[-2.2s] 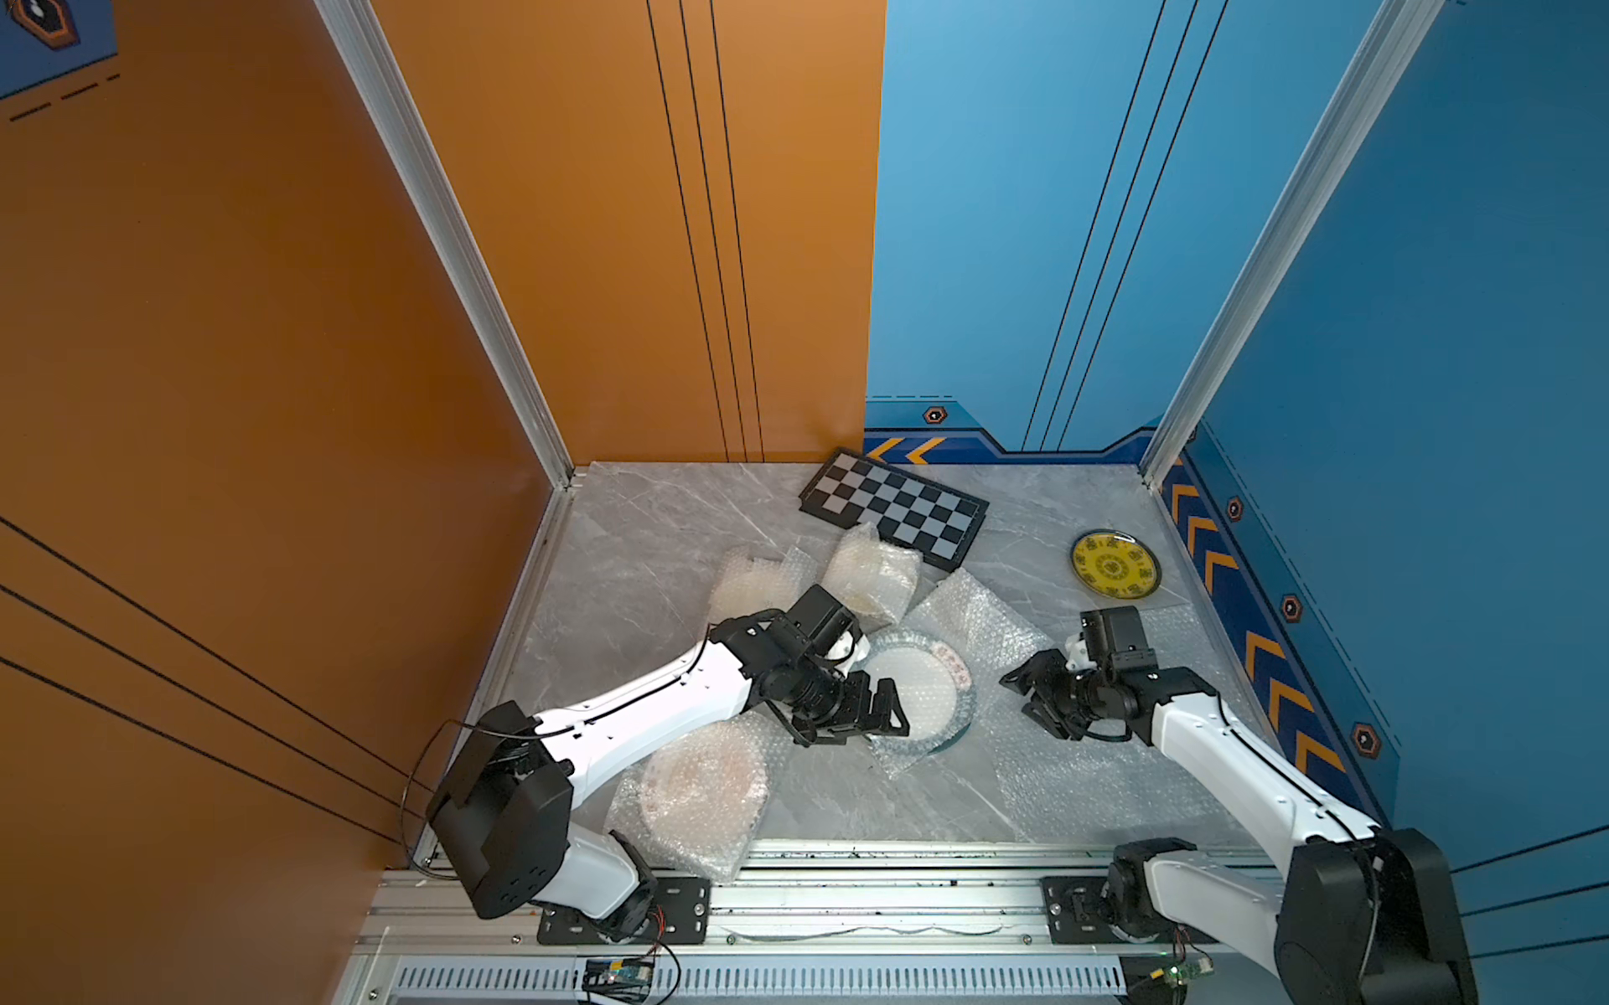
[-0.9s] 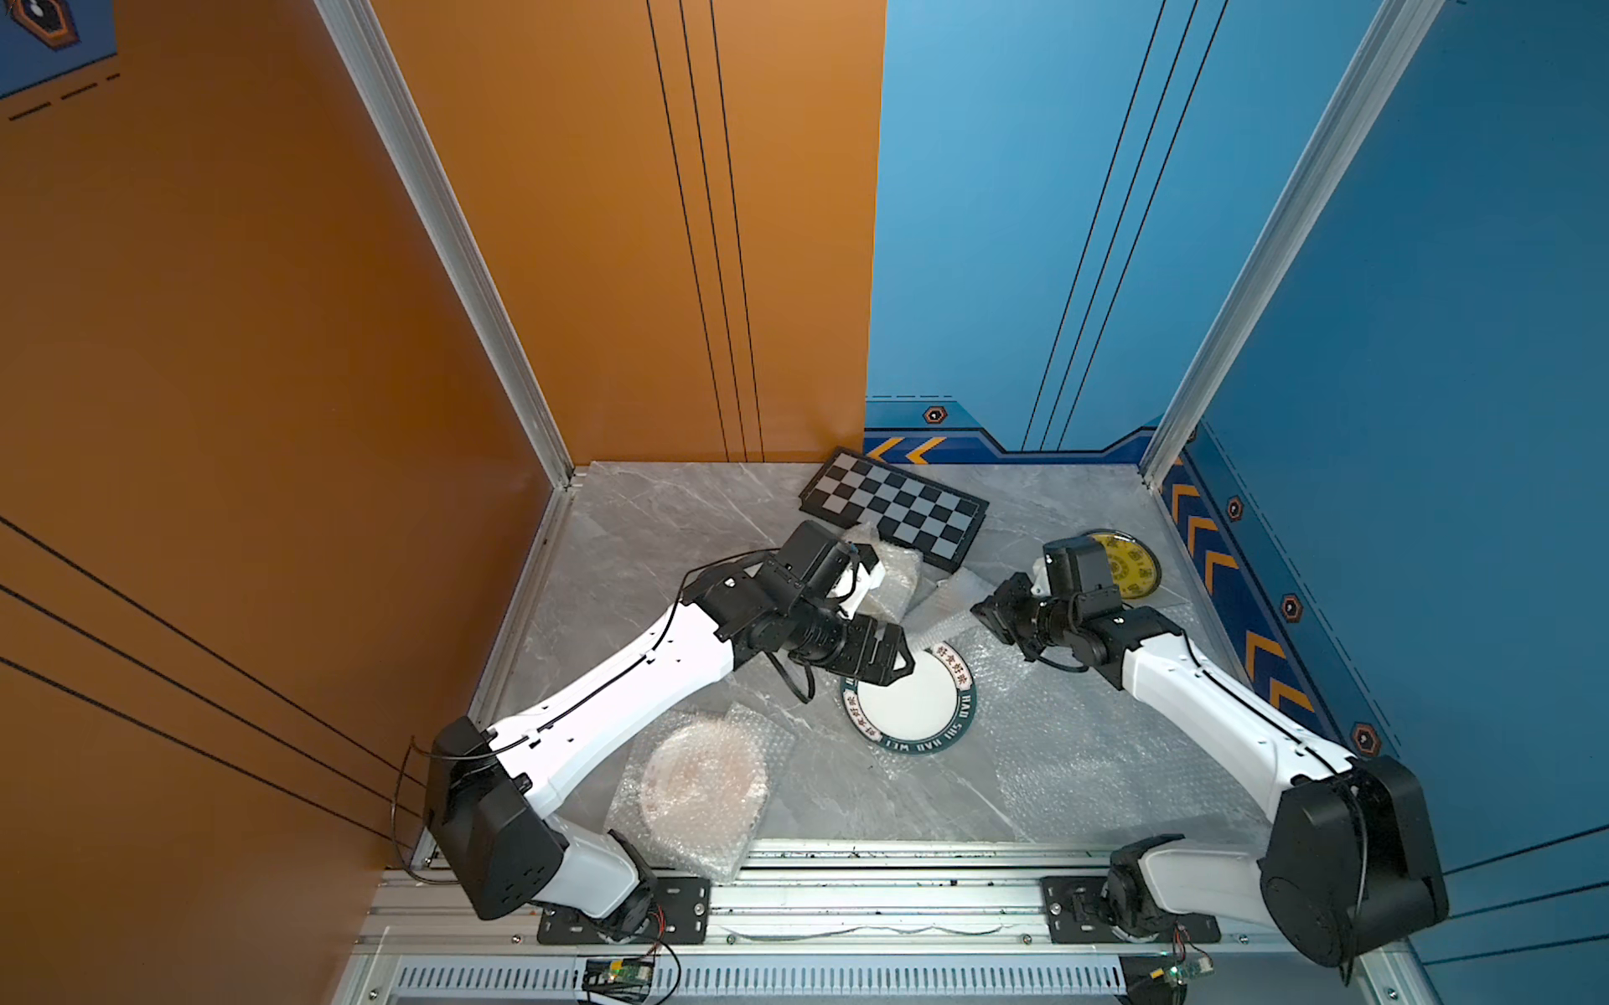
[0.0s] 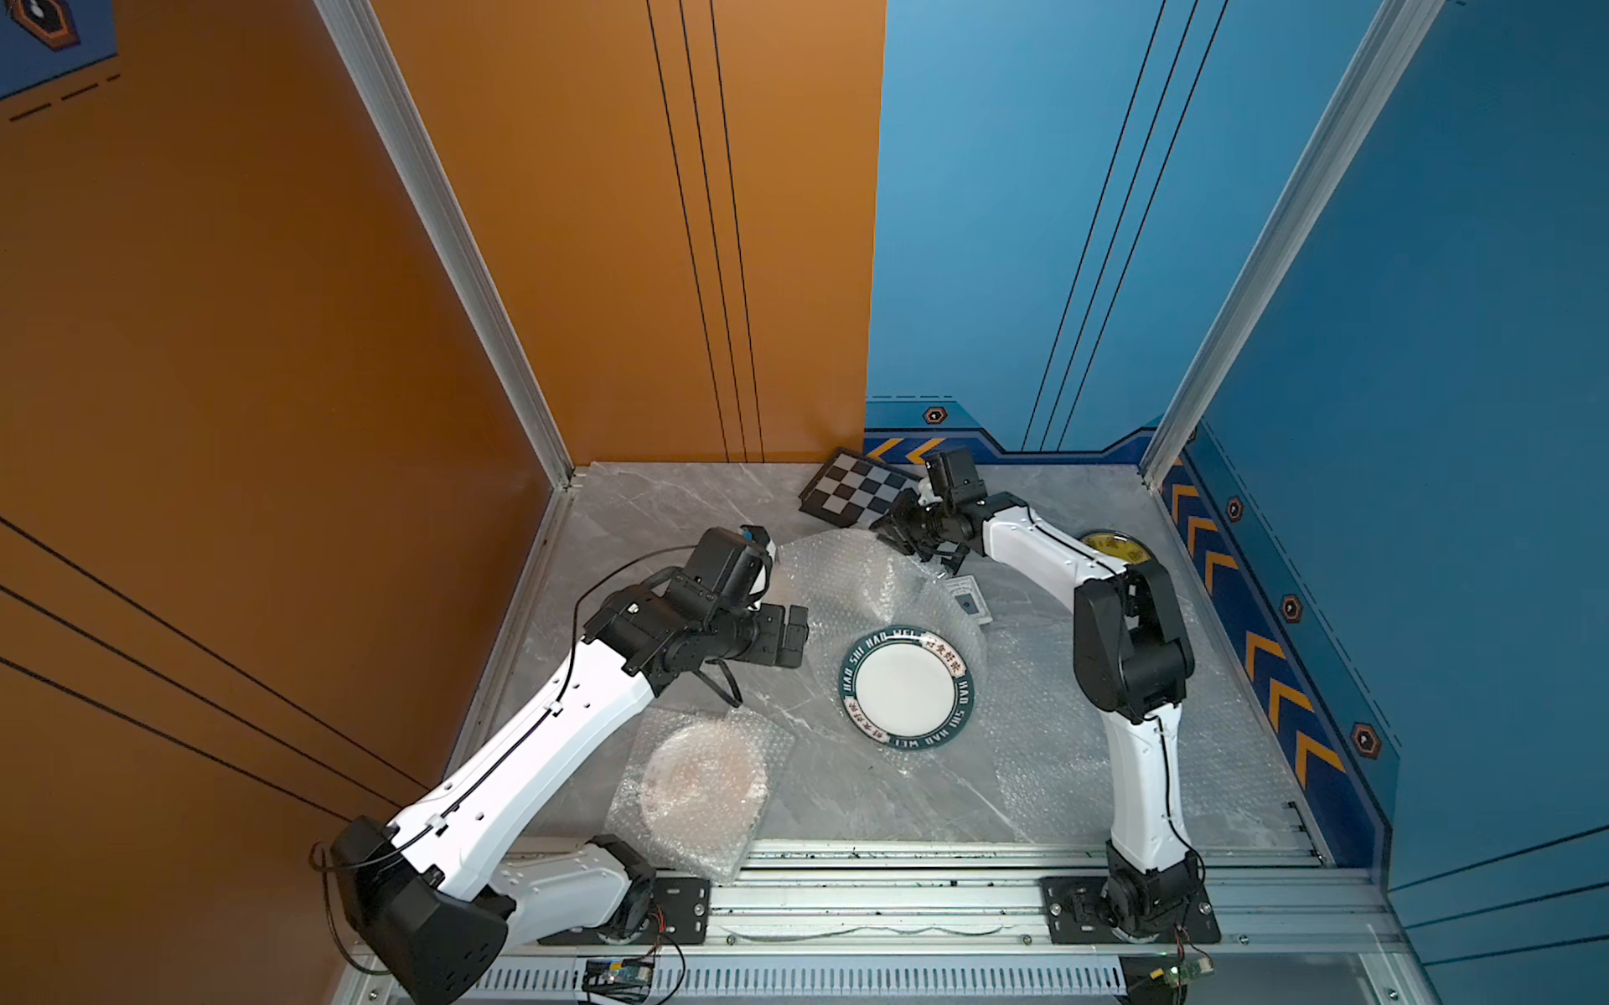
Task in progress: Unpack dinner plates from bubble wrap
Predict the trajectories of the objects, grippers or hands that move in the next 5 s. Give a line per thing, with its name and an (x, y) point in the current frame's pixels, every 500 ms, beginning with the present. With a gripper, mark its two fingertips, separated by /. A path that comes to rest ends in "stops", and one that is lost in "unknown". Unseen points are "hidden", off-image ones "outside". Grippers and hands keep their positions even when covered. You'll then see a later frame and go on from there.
white plate with green lettered rim: (908, 688) (908, 688) (908, 688) (908, 688) (908, 688) (908, 688) (907, 688) (905, 683) (917, 669) (908, 654) (837, 606)
large clear bubble wrap sheet: (890, 618) (905, 611) (933, 621) (925, 623) (925, 628) (924, 638) (923, 646) (923, 642) (923, 628) (923, 631) (923, 648)
robot's left gripper: (739, 623)/(806, 633) (782, 641)/(844, 645) (847, 666)/(903, 669) (831, 667)/(885, 664) (835, 675)/(887, 671) (837, 685)/(887, 680) (842, 688)/(889, 683) (846, 689)/(866, 685) (865, 662)/(868, 661) (868, 649)/(870, 648) (822, 616)/(824, 615)
robot's right gripper: (872, 525)/(878, 533) (874, 502)/(896, 529) (935, 527)/(961, 554) (954, 666)/(981, 685) (962, 673)/(985, 690) (958, 675)/(981, 692) (950, 680)/(971, 694) (946, 683)/(959, 692) (953, 691)/(968, 701) (958, 656)/(983, 675) (942, 600)/(967, 621)

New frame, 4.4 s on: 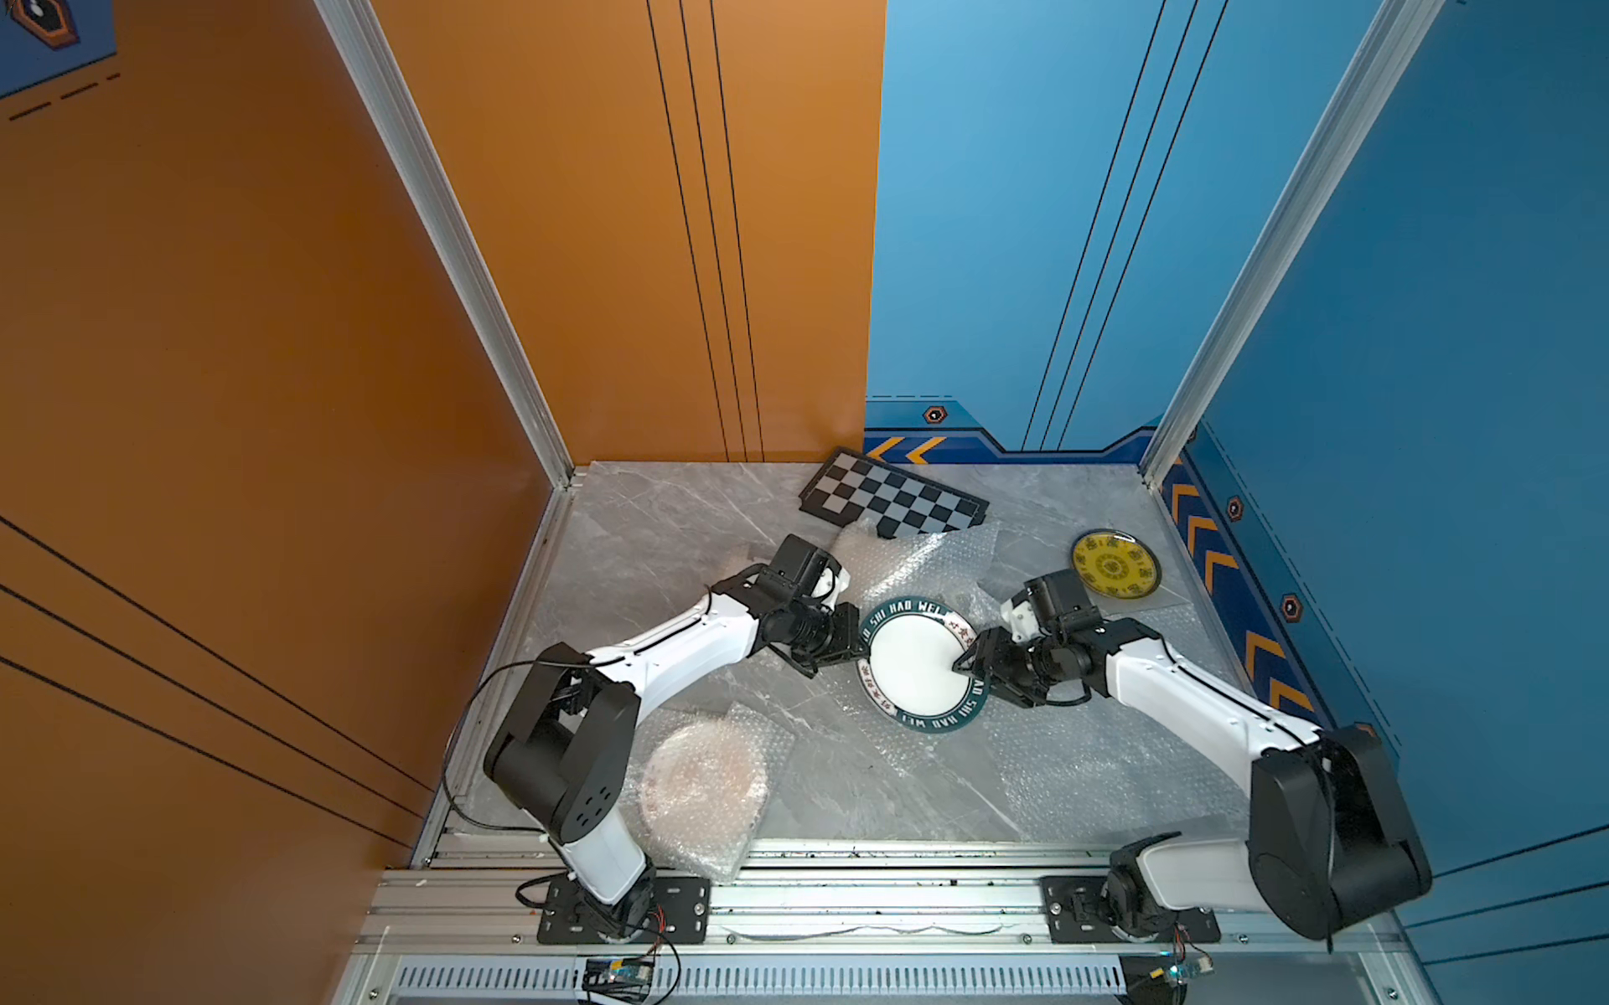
white plate with green lettered rim: (923, 663) (851, 616) (779, 568) (709, 544) (665, 534) stops
large clear bubble wrap sheet: (923, 628) (923, 644) (923, 661) (923, 661) (923, 661) (923, 661) (923, 661) (923, 661) (923, 646) (965, 593) (1031, 540)
robot's left gripper: (868, 655)/(871, 654) (833, 627)/(835, 626) (727, 590)/(729, 588) (650, 576)/(651, 574) (633, 558)/(634, 555) (632, 567)/(633, 565) (623, 580)/(635, 554) (619, 597)/(636, 564) (631, 606)/(651, 572) (666, 610)/(691, 578) (707, 616)/(736, 588)
robot's right gripper: (953, 668)/(979, 686) (948, 608)/(972, 628) (908, 589)/(934, 608) (887, 569)/(913, 588) (878, 576)/(905, 595) (880, 582)/(908, 602) (875, 571)/(908, 594) (886, 573)/(903, 585) (904, 565)/(905, 565) (954, 509)/(955, 510) (1039, 472)/(1040, 473)

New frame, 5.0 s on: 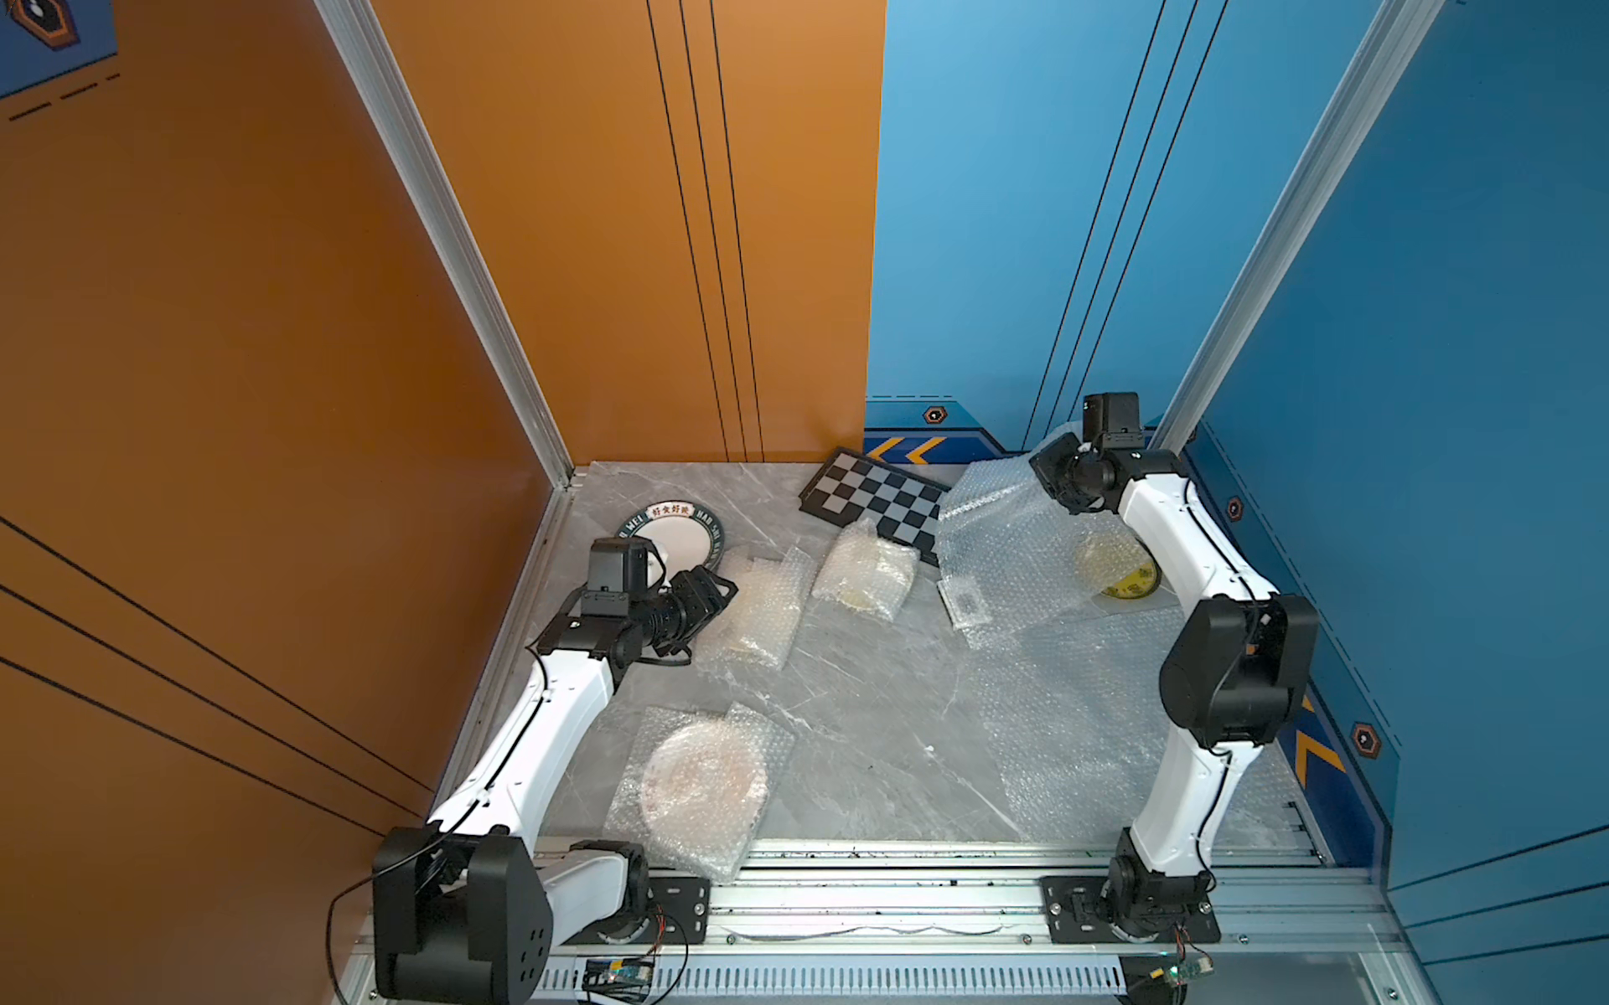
large clear bubble wrap sheet: (1031, 540) (1019, 513) (1008, 486) stops
cream plate: (870, 575) (870, 575) (870, 575) (870, 575) (870, 575) (870, 575) (870, 575) (868, 575) (867, 605) (892, 693) (913, 722)
small clear bubble wrap sheet: (870, 573) (870, 573) (870, 573) (870, 573) (870, 573) (870, 573) (870, 573) (868, 573) (867, 602) (892, 691) (913, 720)
robot's left gripper: (707, 616)/(736, 588) (724, 622)/(755, 595) (742, 614)/(775, 589) (756, 620)/(792, 596) (731, 627)/(766, 601) (690, 664)/(722, 632) (692, 666)/(724, 634) (693, 667)/(724, 634) (698, 669)/(731, 638) (720, 666)/(756, 641) (775, 676)/(815, 656)
robot's right gripper: (1039, 472)/(1040, 473) (1005, 432)/(1008, 441) (1005, 430)/(1020, 467) (1006, 440)/(1033, 475) (862, 590)/(899, 604) (856, 608)/(894, 599) (869, 606)/(897, 596) (868, 596)/(895, 587) (877, 605)/(878, 605) (917, 707)/(918, 707) (943, 722)/(967, 718)

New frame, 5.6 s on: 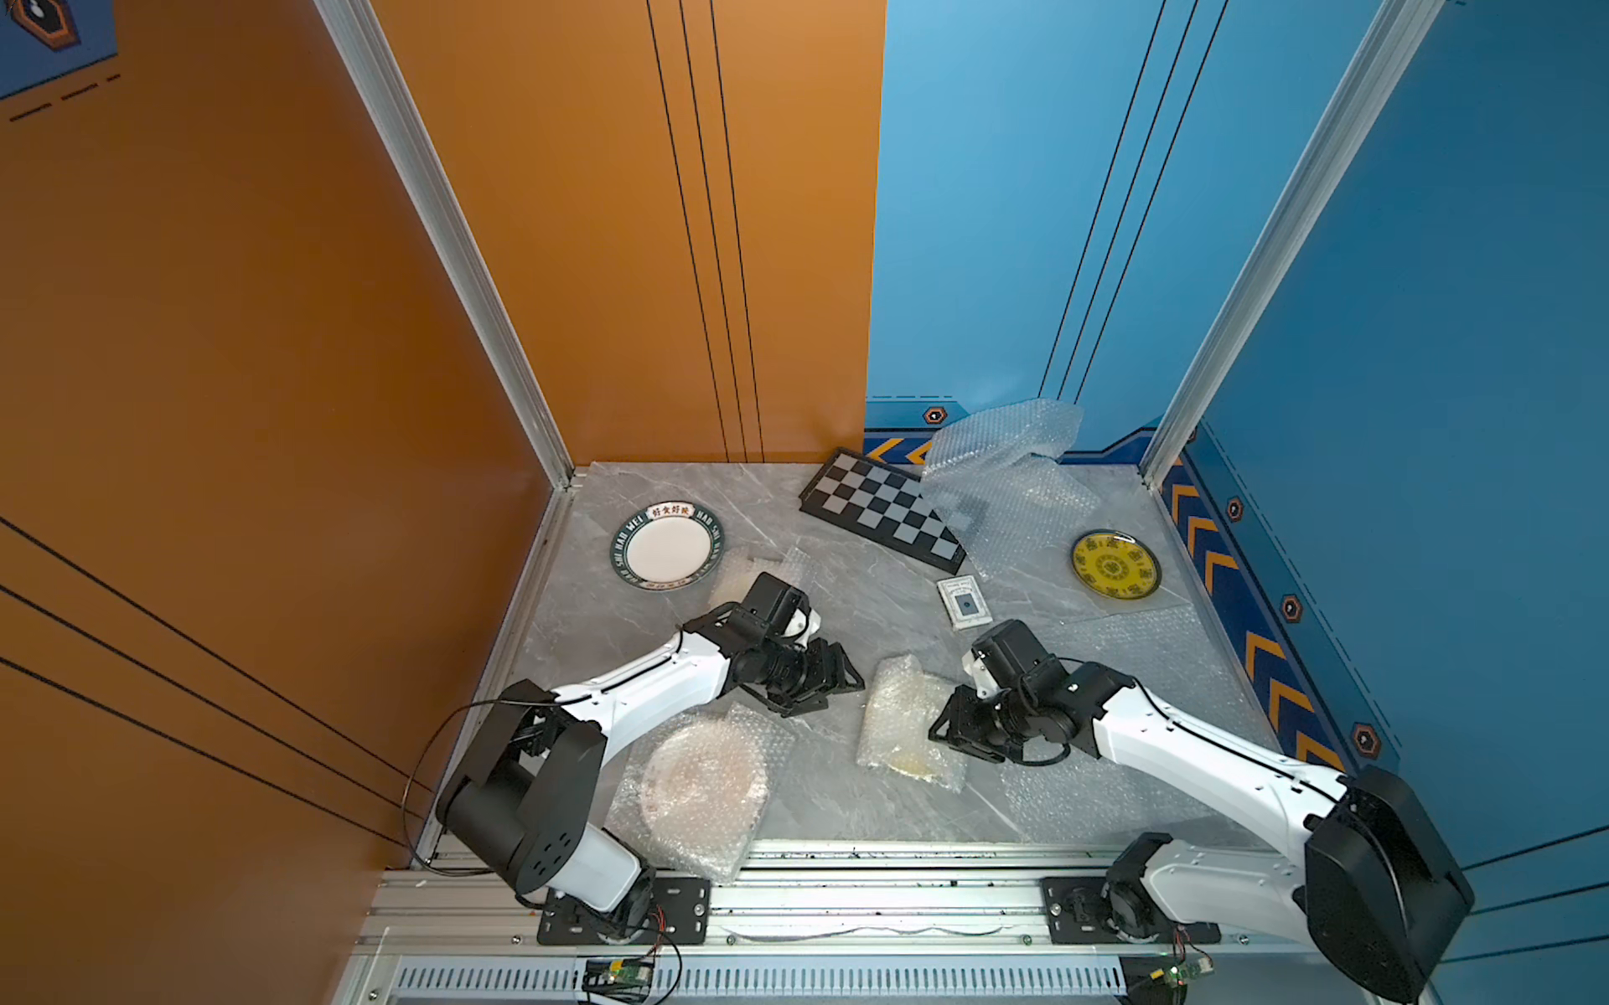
cream plate: (915, 724) (915, 724) (915, 724) (913, 724) (913, 726) (913, 726) (909, 724) (890, 719) (868, 712) stops
small clear bubble wrap sheet: (915, 721) (915, 721) (915, 721) (913, 724) (913, 726) (913, 726) (909, 724) (890, 719) (868, 712) (855, 703) (857, 703)
robot's left gripper: (830, 703)/(864, 686) (852, 720)/(878, 704) (860, 715)/(878, 702) (865, 711)/(876, 702) (868, 709)/(872, 706) (869, 709)/(869, 709) (870, 699)/(870, 699) (864, 701)/(864, 701) (858, 681)/(858, 680) (867, 658)/(868, 658) (925, 671)/(925, 670)
robot's right gripper: (930, 735)/(948, 744) (928, 730)/(945, 741) (926, 739)/(942, 748) (925, 744)/(941, 753) (925, 748)/(941, 756) (927, 745)/(944, 753) (925, 713)/(935, 718) (898, 712)/(904, 714) (859, 684)/(865, 686) (911, 634)/(928, 645) (954, 692)/(971, 703)

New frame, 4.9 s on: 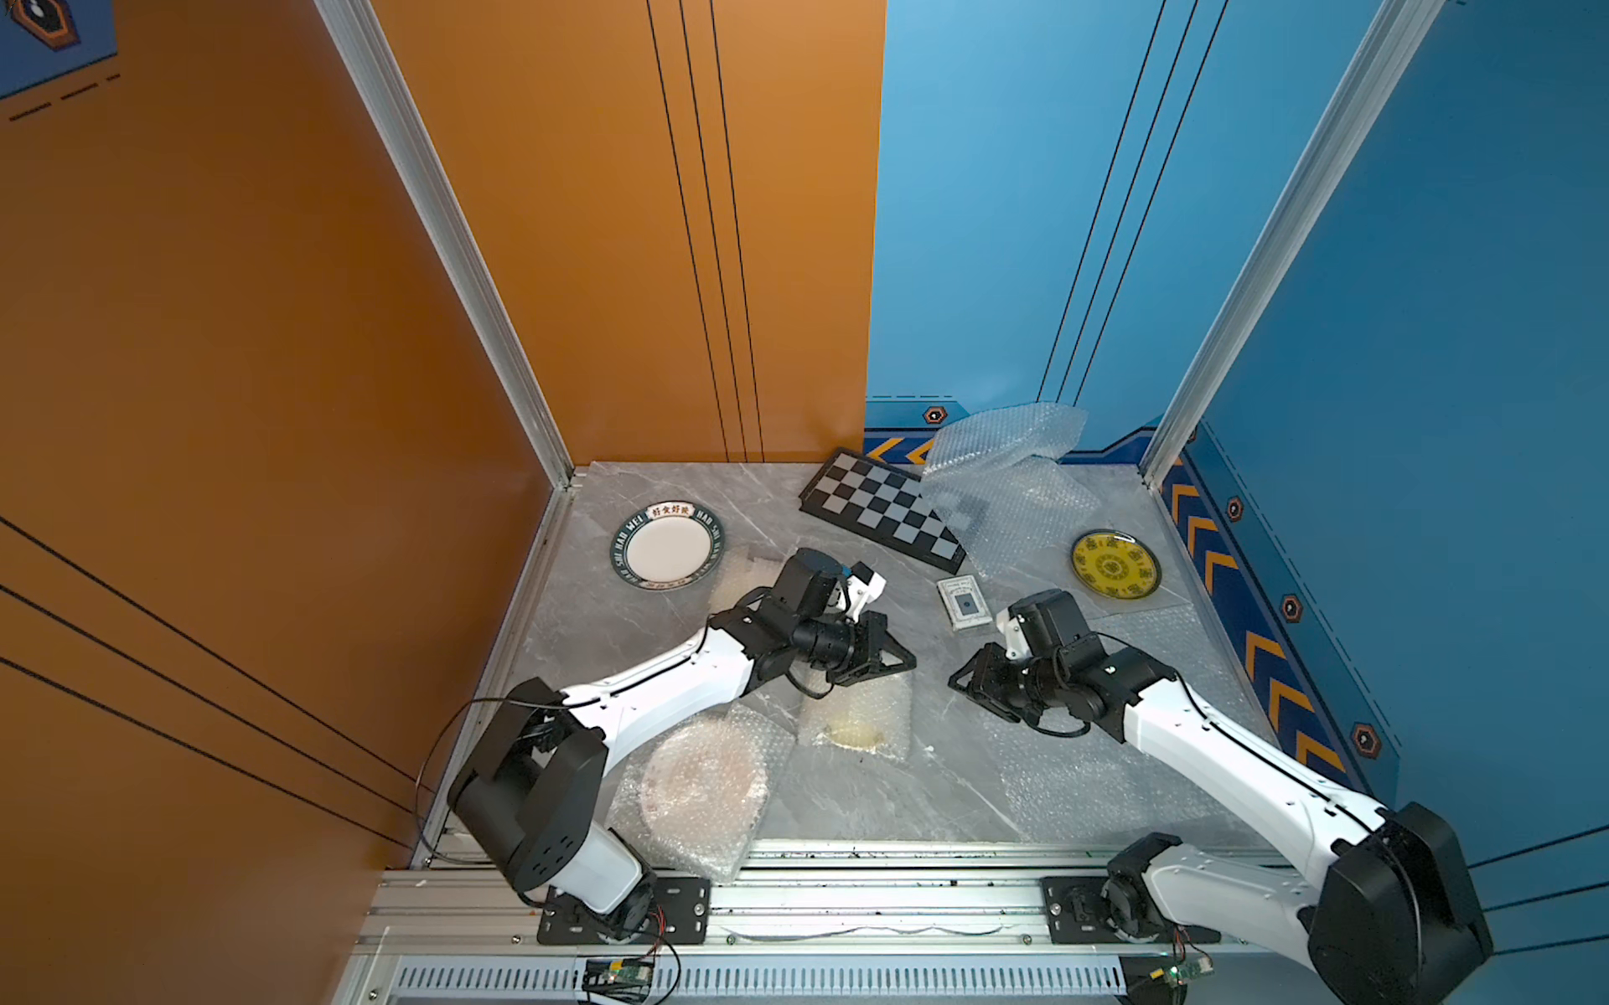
cream plate: (857, 706) (857, 706) (859, 706) (861, 706) (866, 707) (883, 709) (900, 712) (908, 714) stops
small clear bubble wrap sheet: (857, 703) (857, 703) (859, 703) (861, 703) (866, 704) (883, 707) (900, 709) (908, 711) (910, 711) (916, 711) (924, 710)
robot's left gripper: (915, 664)/(916, 664) (961, 687)/(961, 687) (989, 680)/(989, 680) (1014, 708)/(1015, 708) (1021, 719)/(1041, 714) (1059, 689)/(1112, 672) (1052, 701)/(1105, 684) (1037, 690)/(1091, 670) (1055, 686)/(1107, 668) (1060, 683)/(1113, 665) (1039, 694)/(1096, 676)
robot's right gripper: (950, 683)/(967, 694) (990, 696)/(1007, 710) (1005, 710)/(1024, 727) (1011, 714)/(1039, 739) (1032, 720)/(1065, 750) (1048, 708)/(1081, 739) (1041, 745)/(1070, 767) (960, 767)/(968, 769) (964, 742)/(965, 742) (975, 737)/(976, 737) (987, 753)/(988, 753)

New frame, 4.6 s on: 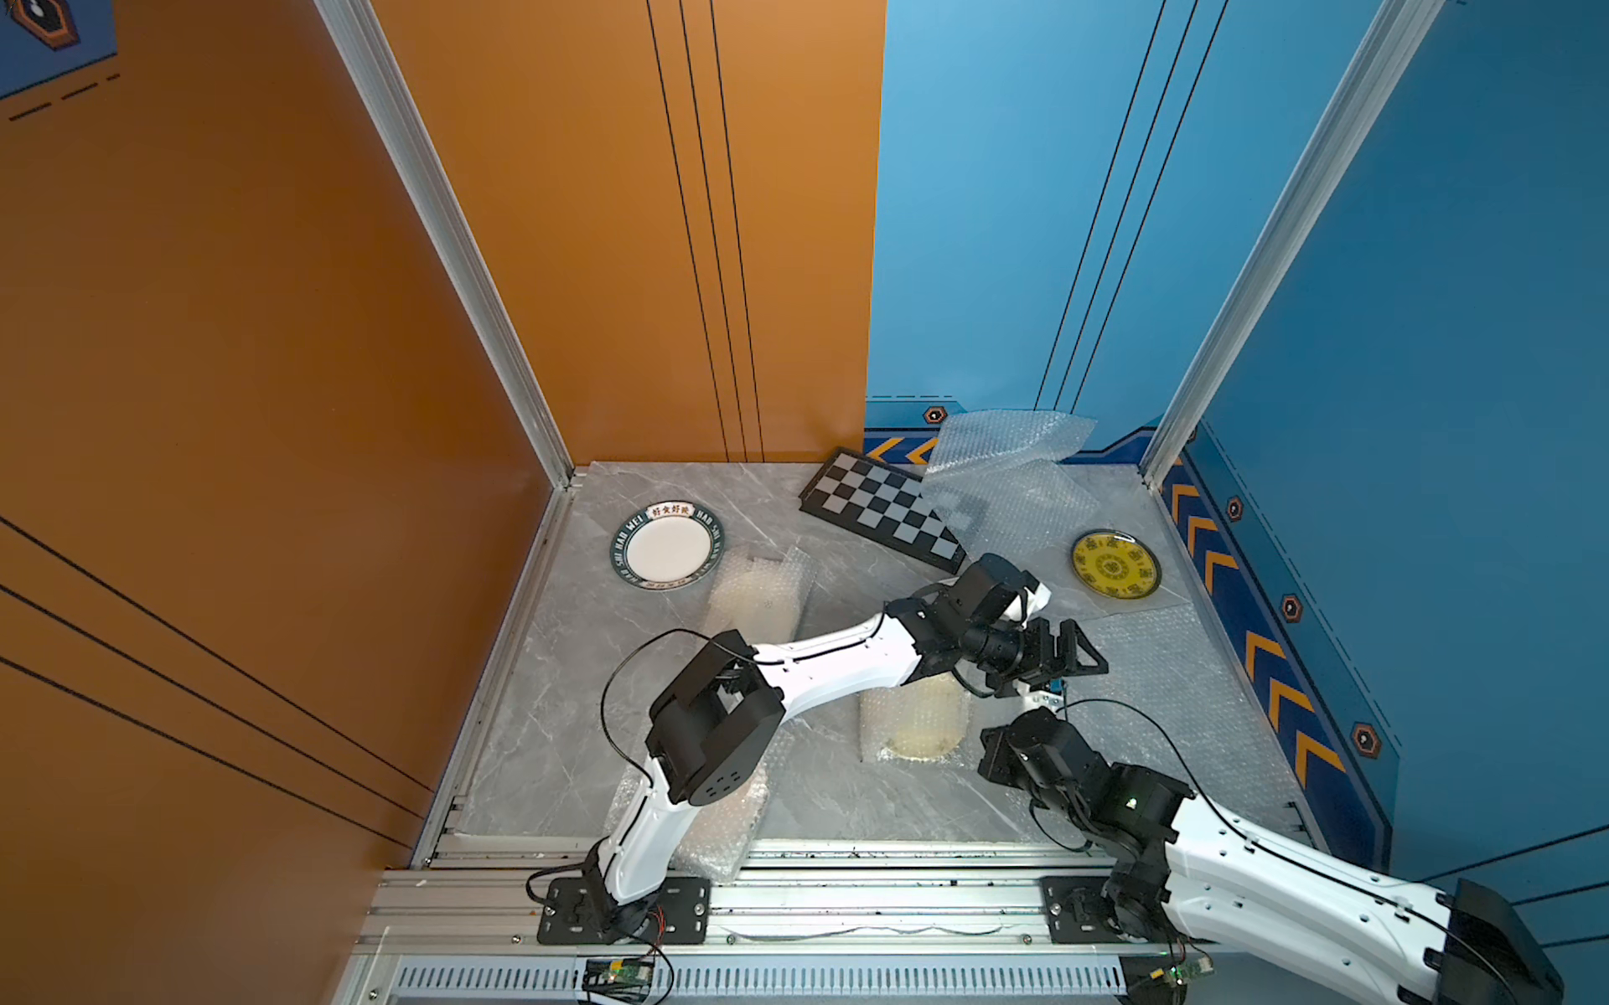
robot's left gripper: (1055, 687)/(1108, 670) (1039, 684)/(1095, 665) (1126, 594)/(1175, 570) (994, 590)/(1047, 570) (890, 626)/(944, 606) (757, 639)/(804, 606) (711, 662)/(753, 620) (717, 666)/(759, 623) (786, 650)/(833, 617) (790, 643)/(838, 611) (769, 647)/(814, 611)
robot's right gripper: (982, 736)/(983, 736) (988, 751)/(989, 752) (994, 767)/(994, 767) (1008, 750)/(1009, 750) (934, 708)/(966, 717) (892, 679)/(932, 695) (784, 709)/(827, 713) (781, 674)/(824, 681) (962, 674)/(1005, 696) (956, 698)/(1000, 716) (970, 694)/(975, 696)

